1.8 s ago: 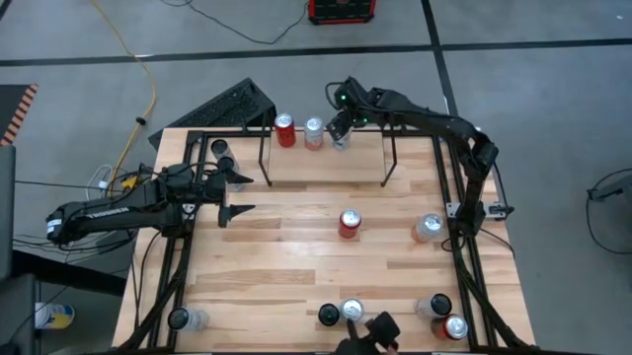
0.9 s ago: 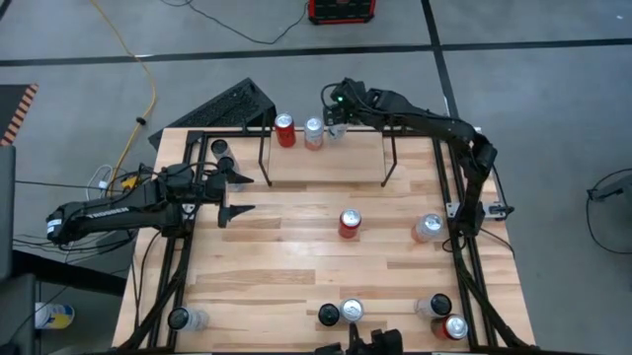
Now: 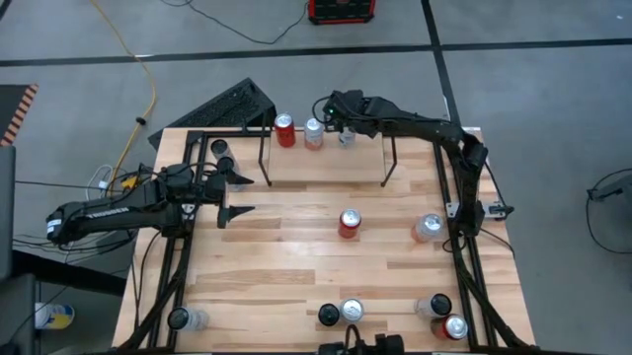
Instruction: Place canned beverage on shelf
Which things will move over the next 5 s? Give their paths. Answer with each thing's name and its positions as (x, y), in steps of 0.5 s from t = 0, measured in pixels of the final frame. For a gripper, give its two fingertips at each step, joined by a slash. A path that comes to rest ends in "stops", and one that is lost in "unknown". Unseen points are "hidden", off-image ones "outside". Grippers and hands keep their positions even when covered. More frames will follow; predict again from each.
robot's right gripper: (342, 121)/(359, 119) (338, 126)/(358, 123) (332, 118)/(355, 114) (352, 106)/(372, 100) (372, 109)/(372, 108) (364, 119)/(364, 119) (356, 126)/(356, 126) (355, 130)/(356, 130) (354, 130)/(354, 130) (355, 136)/(355, 136) (363, 145)/(364, 145)

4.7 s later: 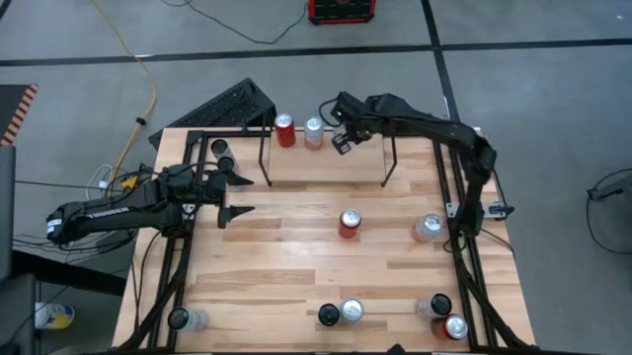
slim pinkish-white can with black lid: (224, 157) (224, 157) (224, 157) (224, 157) (224, 156) (223, 155) (223, 154) (224, 146) (240, 125) (267, 131) (294, 152)
robot's left gripper: (254, 183)/(255, 206) (243, 160)/(250, 182) (215, 128)/(234, 144) (207, 132)/(227, 143) (212, 134)/(230, 144) (215, 142)/(233, 153) (217, 143)/(231, 152) (219, 135)/(229, 143) (220, 100)/(232, 110) (264, 122)/(269, 136) (295, 136)/(299, 150)
robot's right gripper: (354, 136)/(354, 136) (357, 167)/(358, 167) (354, 196)/(354, 195) stops

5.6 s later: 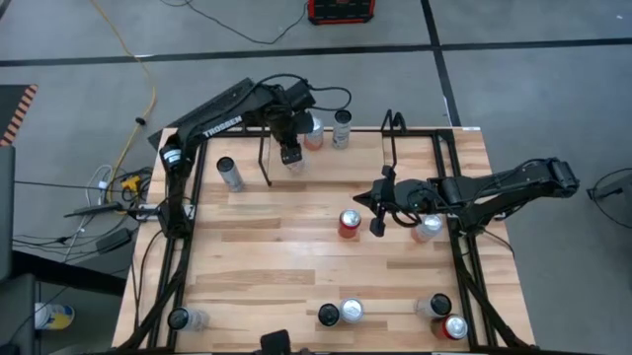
robot's left gripper: (293, 138)/(296, 152) (289, 135)/(293, 149) (289, 134)/(292, 149) (262, 121)/(267, 138) (241, 146)/(244, 165) (231, 162)/(235, 179) (239, 171)/(244, 189) (247, 187)/(247, 204) (250, 213)/(245, 231) (251, 208)/(248, 226) (251, 208)/(248, 226)
robot's right gripper: (353, 199)/(353, 198) (353, 199)/(353, 198) (352, 199)/(352, 198) (340, 194)/(341, 193) (314, 175)/(315, 173) (296, 164)/(297, 162) (281, 153)/(288, 142) (281, 150)/(293, 130) stops

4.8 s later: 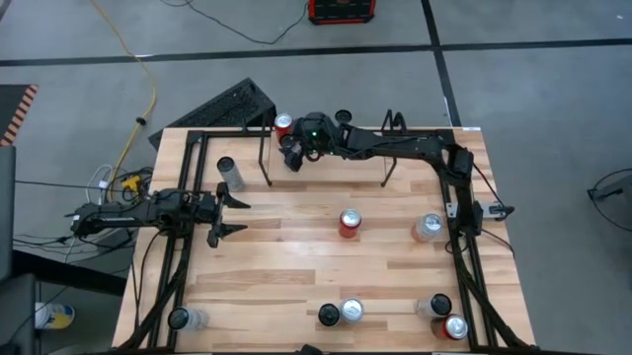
slim pinkish-white can with black lid: (289, 153) (289, 153) (292, 156) (319, 147) (347, 141) (361, 135) (366, 130) stops
robot's right gripper: (279, 150)/(292, 131) (280, 147)/(290, 134) (284, 149)/(292, 136) (310, 139)/(319, 125) (344, 130)/(356, 119) (354, 122)/(367, 114) (361, 118)/(375, 110) (364, 117)/(377, 110) (363, 117)/(377, 110) stops

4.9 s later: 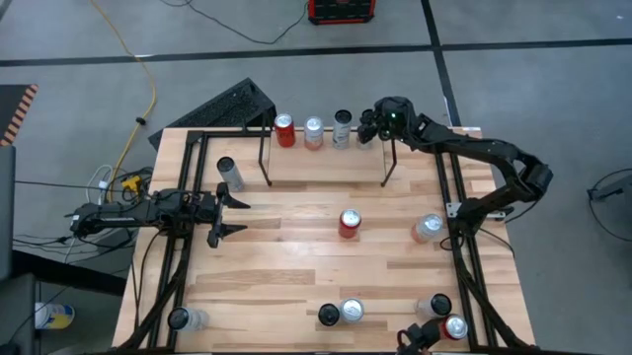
robot's right gripper: (360, 119)/(374, 112) (358, 122)/(374, 113) (355, 117)/(374, 105) (347, 124)/(364, 107) (334, 213)/(344, 189) (338, 225)/(355, 205) (342, 223)/(360, 204) (347, 225)/(365, 208) (361, 213)/(377, 195) (348, 216)/(363, 199) (342, 216)/(357, 200)

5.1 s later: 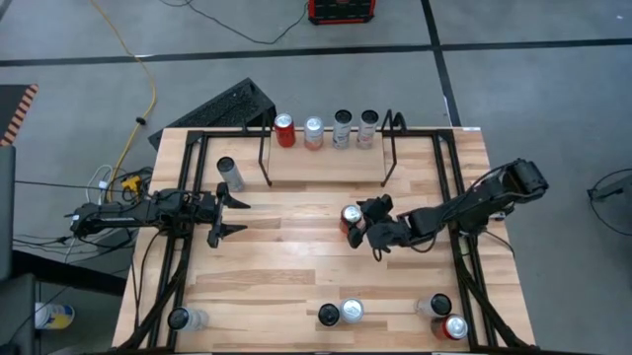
red soda can: (350, 220) (350, 219) (330, 208) (304, 184) (281, 162) (282, 162) (283, 163) (284, 163) (284, 160) stops
robot's right gripper: (341, 217)/(357, 201) (338, 219)/(352, 205) (318, 208)/(329, 191) (277, 179)/(282, 161) (273, 167)/(278, 149) (276, 167)/(280, 149) (275, 165)/(280, 146) (276, 174)/(280, 155) (281, 176)/(281, 175) (285, 163)/(285, 163) (289, 168)/(289, 167)

